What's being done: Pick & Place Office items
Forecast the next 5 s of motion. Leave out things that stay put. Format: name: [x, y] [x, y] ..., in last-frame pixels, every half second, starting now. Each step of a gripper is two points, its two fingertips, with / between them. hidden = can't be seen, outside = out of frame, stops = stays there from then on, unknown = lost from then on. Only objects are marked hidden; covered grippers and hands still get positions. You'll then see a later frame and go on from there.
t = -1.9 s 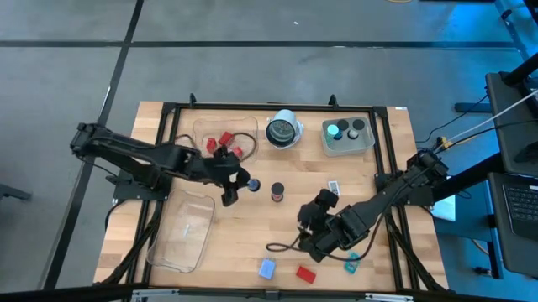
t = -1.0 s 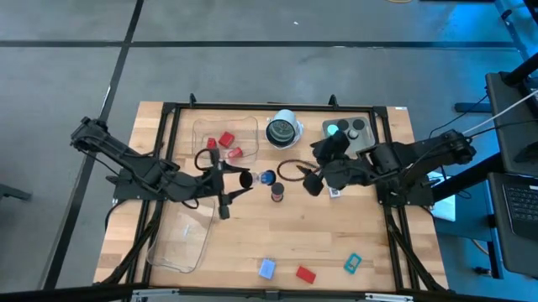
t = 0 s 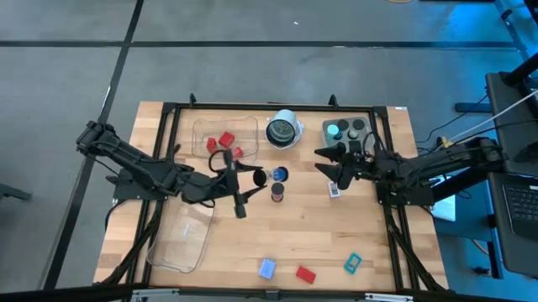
blue sand timer: [271, 176] [289, 181] [292, 181] [295, 181] [295, 182] [295, 181] [296, 182] [296, 182] [304, 173] [317, 159] [330, 144]
robot's left gripper: [263, 169]/[267, 184] [281, 176]/[285, 192] [285, 175]/[289, 191] [285, 175]/[289, 191] [285, 175]/[289, 191] [285, 175]/[289, 191] [285, 176]/[289, 192] [285, 177]/[288, 193] [284, 176]/[289, 196] [267, 154]/[279, 175] [253, 152]/[267, 171]
robot's right gripper: [314, 164]/[314, 152] [307, 171]/[302, 160] [301, 184]/[294, 171] [302, 189]/[296, 176] [301, 187]/[297, 179] [302, 189]/[296, 177] [301, 186]/[296, 175] [301, 185]/[297, 177] [300, 185]/[296, 176] [298, 174]/[297, 167] [322, 141]/[329, 138]

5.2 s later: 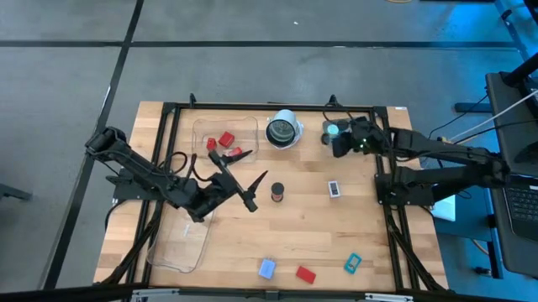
blue sand timer: [335, 138] [344, 135] hidden hidden [356, 142] hidden [356, 141] stops
robot's left gripper: [253, 150]/[268, 169] [254, 146]/[269, 163] [254, 148]/[268, 165] [254, 148]/[268, 165] [264, 167]/[272, 186] [270, 177]/[275, 196] [269, 185]/[273, 203] [272, 188]/[276, 206] [274, 178]/[280, 194] [278, 179]/[283, 195] [280, 183]/[284, 194]
robot's right gripper: [334, 139]/[342, 136] [358, 138]/[369, 136] [355, 140]/[365, 138] [353, 141]/[367, 137] [343, 136]/[359, 130] [330, 149]/[345, 142] [320, 164]/[333, 155] [317, 171]/[330, 161] stops

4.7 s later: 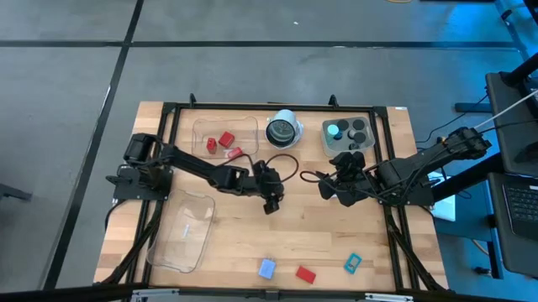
red sand timer: [277, 192] [277, 192] [277, 198] [276, 204] [276, 212] [281, 202] [285, 196] [286, 196] [288, 196] [281, 205] [277, 212]
robot's left gripper: [279, 179]/[284, 194] [281, 184]/[284, 194] [287, 182]/[289, 194] [277, 195]/[277, 211] [275, 202]/[275, 220] [279, 195]/[279, 212] [282, 188]/[282, 205] [281, 188]/[282, 205] [281, 188]/[282, 206] [282, 183]/[283, 204] [275, 181]/[278, 200]
robot's right gripper: [317, 172]/[329, 161] [317, 172]/[329, 162] [313, 173]/[325, 162] [294, 201]/[293, 185] [293, 210]/[286, 190] [297, 217]/[285, 194] [295, 210]/[285, 188] [293, 205]/[286, 188] [292, 203]/[287, 190] [291, 199]/[288, 192] [288, 201]/[287, 199]

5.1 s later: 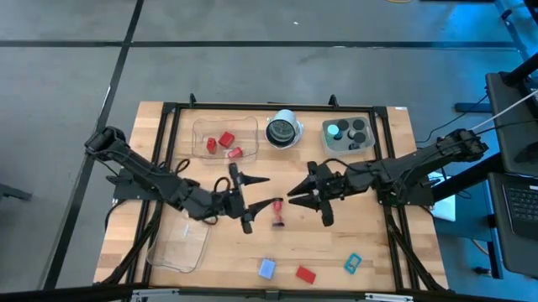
red sand timer: [277, 212] [277, 212] [277, 212] [277, 212] [277, 212] [277, 212] [276, 213] [280, 205] [303, 175] hidden [335, 159]
robot's left gripper: [270, 180]/[274, 199] [252, 180]/[260, 197] [250, 204]/[254, 221] [245, 210]/[248, 228] [243, 208]/[248, 225] [242, 208]/[246, 225] [241, 207]/[245, 224] [241, 207]/[245, 224] [241, 207]/[245, 224] [240, 206]/[244, 223] [247, 181]/[254, 196]
robot's right gripper: [288, 201]/[287, 195] [287, 194]/[296, 181] [288, 208]/[288, 189] [289, 209]/[280, 195] [284, 207]/[271, 197] [285, 209]/[274, 198] [288, 211]/[284, 201] [286, 216]/[286, 205] [313, 180]/[317, 168] [345, 153]/[352, 144] [343, 176]/[350, 167]

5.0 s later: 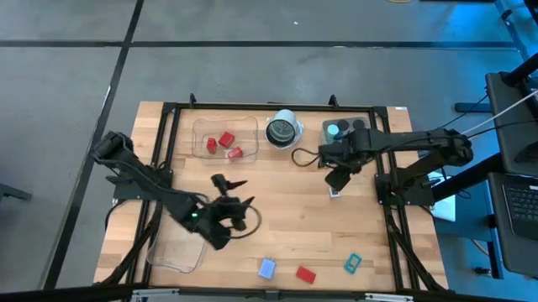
robot's left gripper: [247, 181]/[254, 196] [280, 189]/[283, 203] [276, 197]/[280, 212] [258, 194]/[266, 206] stops
robot's right gripper: [343, 176]/[350, 167] [344, 188]/[353, 180] [351, 169]/[361, 162] [355, 153]/[365, 148] [356, 152]/[365, 145] [356, 151]/[365, 144] [356, 151]/[364, 144] [355, 153]/[364, 146] [353, 152]/[362, 144] [352, 152]/[361, 144] [352, 147]/[360, 139]

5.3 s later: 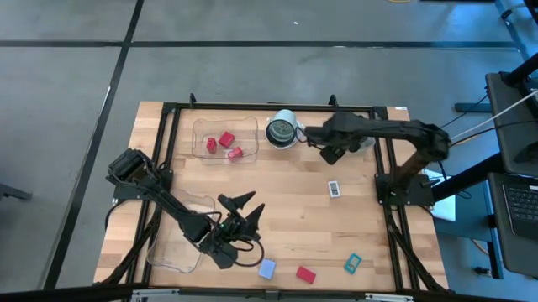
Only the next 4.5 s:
white eraser with dark label: [334, 189] hidden [334, 189] [334, 189] [333, 190] [323, 194] [307, 204] [291, 218] [284, 223] [281, 223]
robot's left gripper: [256, 192]/[264, 204] [253, 190]/[263, 202] [245, 192]/[256, 208] [243, 198]/[253, 214] [243, 197]/[253, 213] [241, 190]/[252, 205] [265, 213]/[266, 231] [272, 211]/[271, 227] [279, 213]/[278, 224] [279, 219]/[278, 222]
robot's right gripper: [343, 146]/[353, 138] [333, 176]/[344, 168] [324, 193]/[339, 188] [327, 194]/[343, 193] [328, 193]/[341, 191] [329, 195]/[335, 193] [300, 220]/[305, 213] [286, 232]/[289, 223] stops

